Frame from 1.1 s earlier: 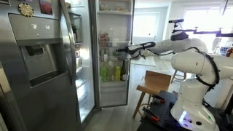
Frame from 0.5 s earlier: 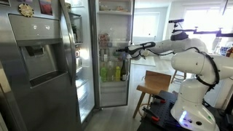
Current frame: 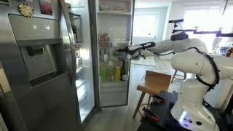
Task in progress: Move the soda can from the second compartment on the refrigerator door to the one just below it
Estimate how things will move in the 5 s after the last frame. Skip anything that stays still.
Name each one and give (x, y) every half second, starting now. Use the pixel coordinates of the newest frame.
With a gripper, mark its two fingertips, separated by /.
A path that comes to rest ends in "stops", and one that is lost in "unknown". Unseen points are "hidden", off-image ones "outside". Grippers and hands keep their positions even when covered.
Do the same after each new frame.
gripper: (120, 51)/(117, 51) (120, 51)/(117, 51) (120, 51)/(117, 51) (118, 53)/(115, 54) (116, 53)/(112, 54) (116, 53)/(112, 54) (116, 51)/(111, 51) (117, 52)/(112, 52) (118, 51)/(114, 52) (120, 51)/(117, 52) (122, 49)/(119, 50)

